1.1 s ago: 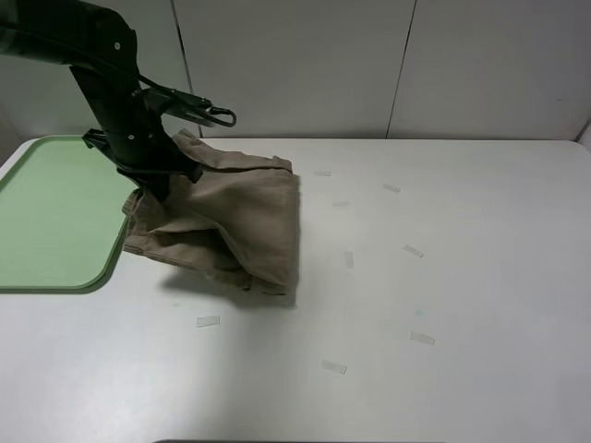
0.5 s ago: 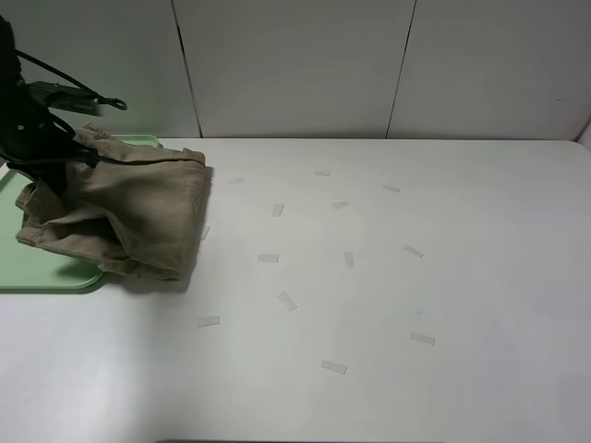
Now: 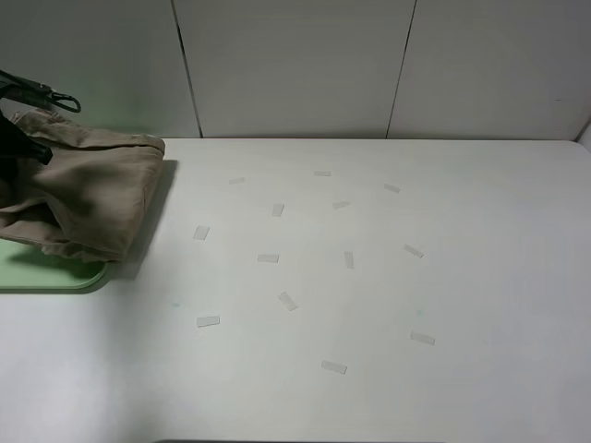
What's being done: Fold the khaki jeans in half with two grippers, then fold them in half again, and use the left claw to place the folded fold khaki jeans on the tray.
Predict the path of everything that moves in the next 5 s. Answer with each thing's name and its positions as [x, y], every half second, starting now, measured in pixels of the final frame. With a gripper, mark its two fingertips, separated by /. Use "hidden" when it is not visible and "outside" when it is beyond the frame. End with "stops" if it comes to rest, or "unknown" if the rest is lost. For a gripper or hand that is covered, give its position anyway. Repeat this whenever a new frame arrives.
folded khaki jeans: [74, 188] [69, 191] [64, 194] [59, 196] stops
left black gripper: [8, 184]/[13, 178] [6, 189]/[10, 182] [3, 193]/[7, 187] [1, 198]/[5, 191] outside outside outside outside outside outside outside

